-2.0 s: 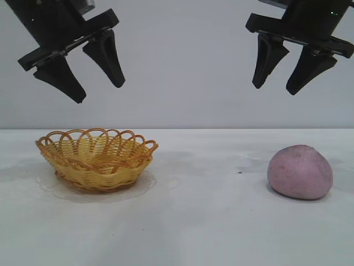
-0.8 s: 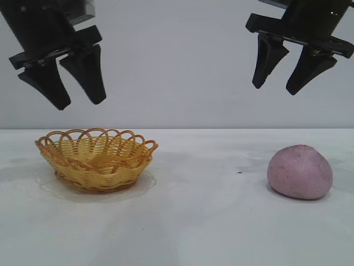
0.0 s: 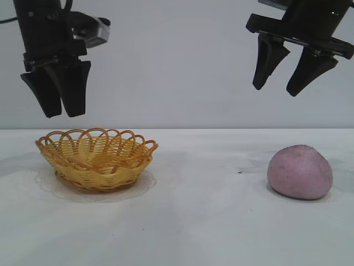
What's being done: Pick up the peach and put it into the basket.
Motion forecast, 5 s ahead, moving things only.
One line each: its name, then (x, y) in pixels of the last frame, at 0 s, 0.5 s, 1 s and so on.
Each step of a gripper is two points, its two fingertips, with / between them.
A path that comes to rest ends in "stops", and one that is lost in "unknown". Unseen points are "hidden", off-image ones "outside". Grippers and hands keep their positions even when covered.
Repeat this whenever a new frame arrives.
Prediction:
yellow wicker basket: (97, 160) (97, 160) (113, 152) (133, 142) (154, 132) (175, 154) (174, 169) stops
left gripper: (53, 116)/(76, 115) (63, 134)/(80, 136) (68, 135)/(83, 135) (72, 131)/(86, 128) (76, 126)/(90, 122) (97, 149)/(111, 141) (91, 164)/(115, 150) (72, 165)/(128, 135) outside outside outside

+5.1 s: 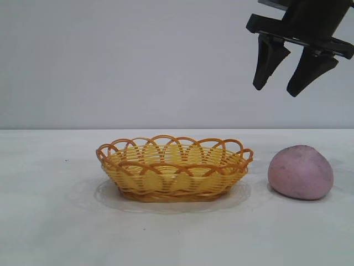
pink peach: (300, 173) (300, 173) (300, 173) (300, 173) (300, 173) (300, 173) (300, 173) (300, 172) (302, 170) (274, 118) (246, 121)
right gripper: (258, 89)/(293, 96) (259, 90)/(294, 96) (260, 91)/(295, 97) (261, 91)/(296, 97) (279, 91)/(311, 97) (297, 90)/(325, 97) (297, 115)/(325, 118) (291, 145)/(316, 145) (302, 158)/(315, 155) (273, 105)/(287, 101) (239, 100)/(259, 96)

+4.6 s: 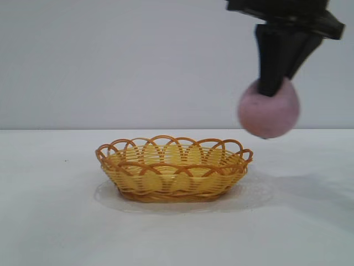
pink peach: (269, 108) (240, 125) (212, 142) (183, 159) stops
right gripper: (267, 95)/(281, 90) (232, 102)/(254, 98) (196, 108)/(227, 106) (161, 115)/(200, 114) (242, 111)/(264, 110) (328, 107)/(332, 104) outside outside outside outside outside

